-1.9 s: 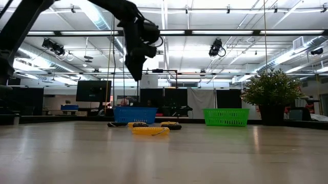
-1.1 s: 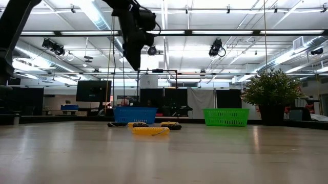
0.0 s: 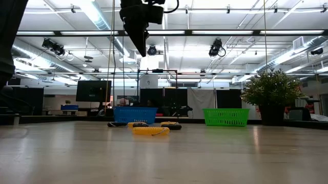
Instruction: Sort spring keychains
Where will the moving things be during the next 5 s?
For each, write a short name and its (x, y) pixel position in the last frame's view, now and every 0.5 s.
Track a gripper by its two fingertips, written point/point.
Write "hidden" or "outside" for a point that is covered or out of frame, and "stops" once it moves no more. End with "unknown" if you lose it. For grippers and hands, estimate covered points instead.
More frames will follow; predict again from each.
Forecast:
robot's left gripper: (143, 55)/(142, 52) (145, 86)/(142, 84) (146, 111)/(144, 110) (145, 118)/(143, 118) (140, 118)/(137, 115) (137, 116)/(135, 113) (142, 110)/(140, 108) (158, 90)/(158, 90) (142, 85)/(142, 85) (131, 104)/(122, 104) (137, 119)/(127, 121)

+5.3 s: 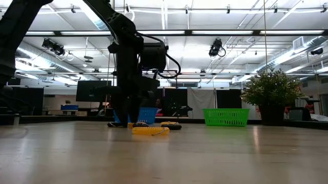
yellow spring keychain: (137, 125) (136, 124) (130, 81) (149, 45) (137, 49) (132, 64) (129, 91) hidden hidden hidden hidden
robot's left gripper: (133, 126)/(125, 128) (130, 126)/(129, 126) (125, 80)/(124, 80) (150, 43)/(150, 43) (142, 46)/(142, 46) (137, 63)/(137, 63) (133, 90)/(133, 90) (127, 104)/(127, 104) (126, 114)/(127, 114) (126, 103)/(130, 103) (146, 61)/(149, 59)

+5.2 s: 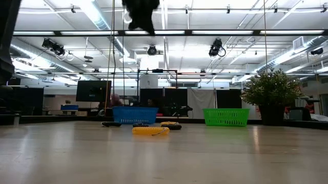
black spring keychain: (111, 124) (111, 124) (111, 124) (111, 124) (111, 124) (111, 124) (111, 124) (111, 124) (115, 124) stops
robot's left gripper: (154, 35)/(154, 34) outside (156, 3)/(156, 1) (124, 16)/(124, 15) (117, 42)/(118, 42) (110, 63)/(110, 63) (105, 81)/(110, 81) (107, 100)/(116, 100) (100, 121)/(110, 121) (106, 121)/(114, 120) (110, 121)/(117, 121)

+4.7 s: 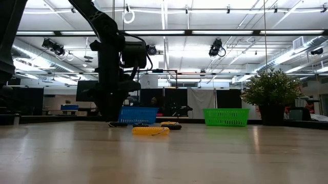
black spring keychain: (118, 124) (117, 124) (116, 124) (126, 68) (131, 23) (125, 9) (143, 2) (152, 2) (151, 3) (151, 4) (148, 2)
robot's left gripper: (108, 120)/(116, 120) (109, 126)/(115, 126) (112, 125)/(112, 125) (123, 78)/(123, 78) (128, 28)/(128, 28) outside outside outside outside outside outside

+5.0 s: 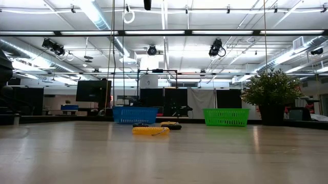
black spring keychain: (148, 2) hidden hidden (223, 14) (219, 46) (213, 72) (212, 91) (217, 107) hidden hidden hidden
robot's right gripper: outside outside outside (219, 17)/(219, 17) (220, 47)/(220, 47) (208, 73)/(208, 73) (208, 91)/(208, 91) (211, 109)/(211, 109) (210, 114)/(210, 115) (210, 112)/(217, 114) (218, 67)/(224, 70)

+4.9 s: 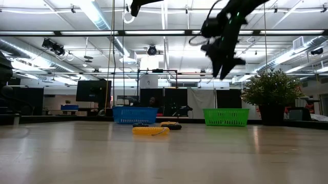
robot's right gripper: (214, 78)/(220, 80) (236, 27)/(240, 32) outside outside outside (158, 15)/(158, 18) (166, 64)/(172, 73) (168, 102)/(178, 107) (171, 111)/(182, 115) (170, 122)/(182, 126) (171, 123)/(174, 124)

